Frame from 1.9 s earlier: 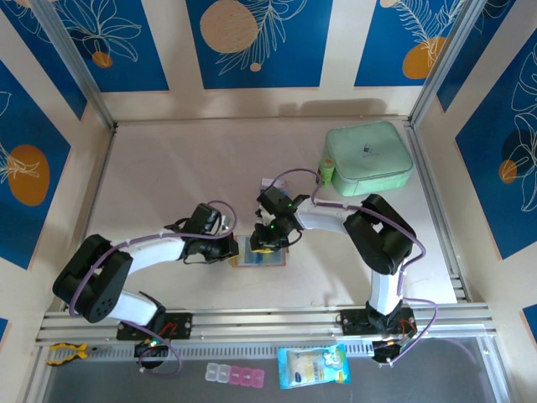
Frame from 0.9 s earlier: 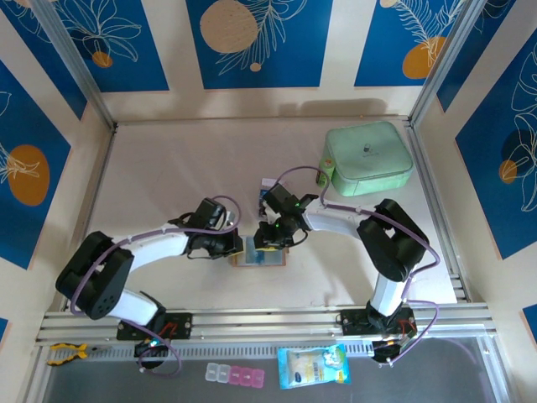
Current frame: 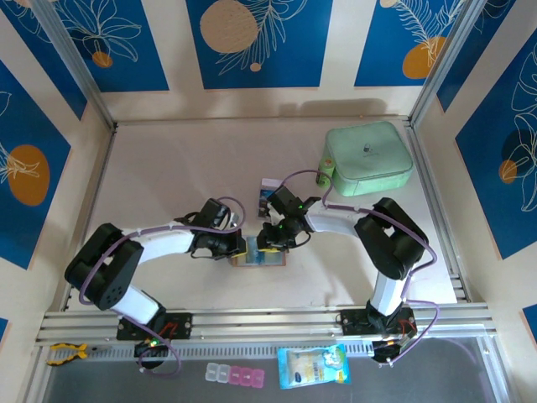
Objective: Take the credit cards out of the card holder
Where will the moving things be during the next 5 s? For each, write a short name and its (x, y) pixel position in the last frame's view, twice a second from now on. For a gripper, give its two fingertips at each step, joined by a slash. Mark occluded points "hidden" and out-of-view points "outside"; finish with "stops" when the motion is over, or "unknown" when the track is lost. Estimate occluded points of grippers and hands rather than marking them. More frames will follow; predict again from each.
blue credit card: (255, 250) (255, 250) (254, 250) (255, 250) (256, 249) (262, 244) (268, 240) (274, 232) (280, 211) (282, 192) (277, 191)
robot's left gripper: (245, 249)/(246, 248) (245, 249)/(245, 249) (245, 249)/(245, 249) (244, 249)/(245, 249) (244, 249)/(244, 249) (244, 249)/(244, 249) (244, 249)/(245, 249) (244, 249)/(245, 248) (244, 244)/(245, 243) (242, 241)/(243, 241) (238, 241)/(239, 240)
robot's right gripper: (265, 240)/(271, 241) (263, 242)/(269, 243) (263, 241)/(269, 242) (264, 242)/(269, 242) (264, 240)/(265, 241) (269, 237)/(270, 237) (279, 232)/(279, 232) (287, 227)/(287, 227) (293, 214)/(293, 214) (295, 182)/(295, 181) (293, 182)/(293, 180)

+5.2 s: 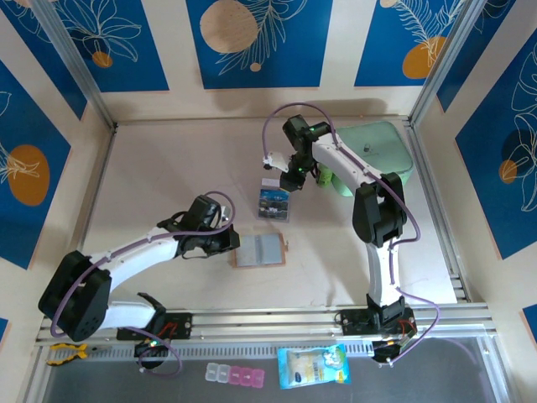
robot's left gripper: (237, 241)/(239, 240) (237, 242)/(238, 241) (235, 244)/(236, 244) (234, 249)/(234, 248) (233, 249)/(233, 249) (233, 249)/(233, 249) (233, 249)/(233, 249) (233, 249)/(233, 249) (230, 249)/(230, 249) (234, 243)/(237, 242) (242, 246)/(247, 244)
robot's right gripper: (293, 183)/(294, 180) (291, 185)/(292, 182) (287, 195)/(288, 194) (273, 220)/(276, 221) (263, 229)/(269, 229) (251, 237)/(257, 237) (247, 243)/(253, 244) (252, 244)/(258, 244) (258, 246)/(264, 247) stops

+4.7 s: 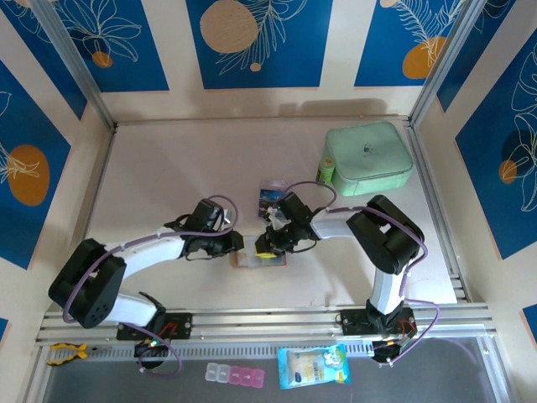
robot's left gripper: (238, 244)/(243, 243) (246, 245)/(251, 243) (248, 244)/(253, 242) (253, 239)/(257, 237) (265, 238)/(271, 236) (268, 243)/(278, 240) (270, 244)/(281, 240) (268, 236)/(277, 233) (247, 237)/(250, 235) (238, 247)/(238, 247) (236, 247)/(237, 247)
robot's right gripper: (258, 247)/(262, 248) (258, 246)/(262, 247) (258, 244)/(262, 245) (266, 233)/(271, 235) (280, 228)/(285, 230) (287, 227)/(292, 229) (287, 228)/(292, 230) (284, 229)/(289, 231) (269, 232)/(273, 233) (260, 240)/(264, 240) (259, 241)/(264, 241)

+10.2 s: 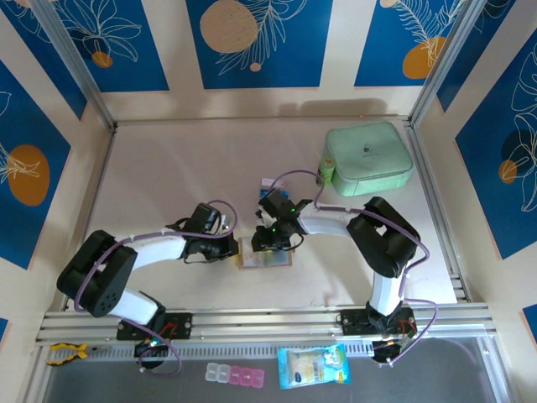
robot's left gripper: (237, 249)/(238, 249) (238, 242)/(238, 242) (246, 249)/(246, 249) (245, 250)/(246, 250) (245, 250)/(246, 250) (246, 250)/(246, 250) (246, 250)/(246, 250) (244, 250)/(245, 250) (252, 252)/(252, 252) stops

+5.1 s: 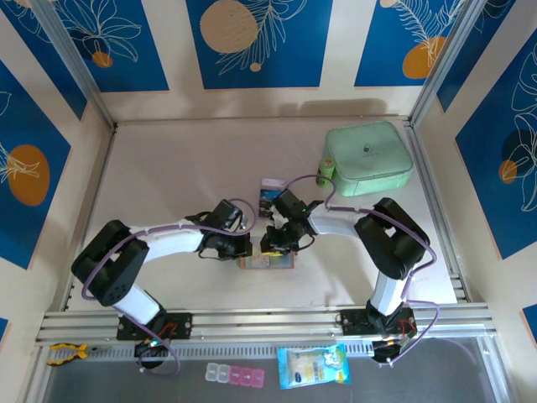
pale pink credit card: (260, 253) (259, 253) (267, 252) (271, 250) (276, 243) (285, 232) (280, 189) (281, 181) (278, 182) (276, 183) (274, 184)
robot's left gripper: (250, 252)/(251, 252) (250, 251)/(250, 251) (249, 252)/(249, 252) (247, 253)/(247, 253) (245, 252)/(245, 252) (244, 252)/(245, 251) (241, 249)/(246, 248) (236, 244)/(241, 243) (235, 243)/(241, 242) (209, 233)/(234, 231) (180, 218)/(211, 220)
robot's right gripper: (267, 245)/(273, 246) (269, 244)/(269, 244) (280, 243)/(280, 243) (281, 243)/(281, 244) (284, 230)/(284, 230) (295, 218)/(295, 218) (293, 181)/(293, 181) (294, 173)/(294, 173) (292, 176)/(293, 173) (295, 179)/(300, 169) (295, 203)/(314, 182)

